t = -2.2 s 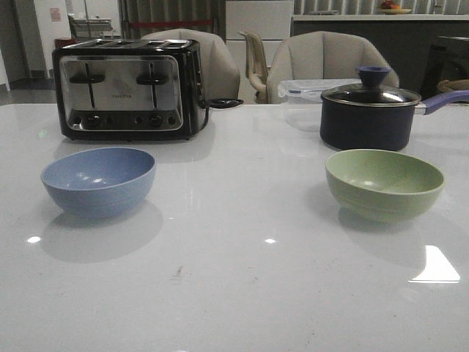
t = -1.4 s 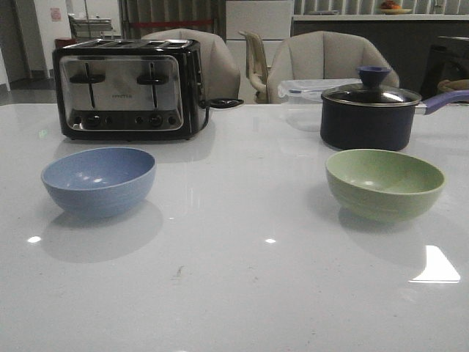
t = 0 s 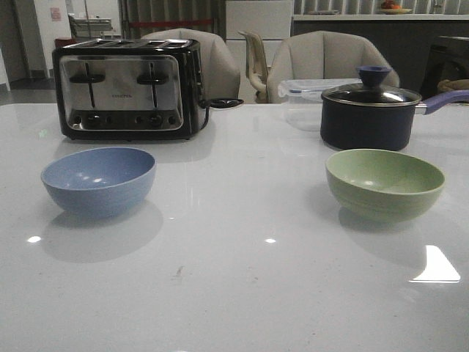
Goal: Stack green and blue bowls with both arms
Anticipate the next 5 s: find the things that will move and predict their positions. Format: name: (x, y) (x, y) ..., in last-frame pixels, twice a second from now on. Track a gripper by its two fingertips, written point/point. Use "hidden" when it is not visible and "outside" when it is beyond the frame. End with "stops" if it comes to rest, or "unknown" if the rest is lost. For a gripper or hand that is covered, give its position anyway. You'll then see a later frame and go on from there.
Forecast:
green bowl: (385, 185) (385, 185) (385, 185) (385, 185) (383, 182) (313, 174) (221, 189) (222, 226) stops
robot's right gripper: outside outside outside (429, 168)/outside (423, 190)/(441, 192) (370, 124)/(384, 125) (250, 185)/(263, 182) (250, 214)/(279, 206) (277, 108)/(323, 100) (426, 101)/outside outside

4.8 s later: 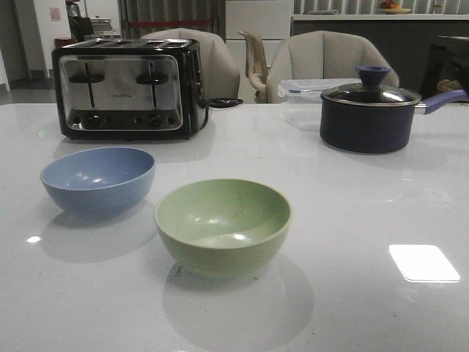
blue bowl: (98, 182) (98, 182) (98, 182) (110, 158) (139, 96) (171, 62) (217, 161) (222, 197) (221, 201) stops
robot's left gripper: outside outside/(14, 129) (42, 177)/(84, 184) (64, 190)/(79, 192) (55, 93)/(65, 95) (153, 55)/(163, 56) (194, 159)/(203, 161) (185, 179)/(211, 187) (137, 45)/(171, 49) outside outside

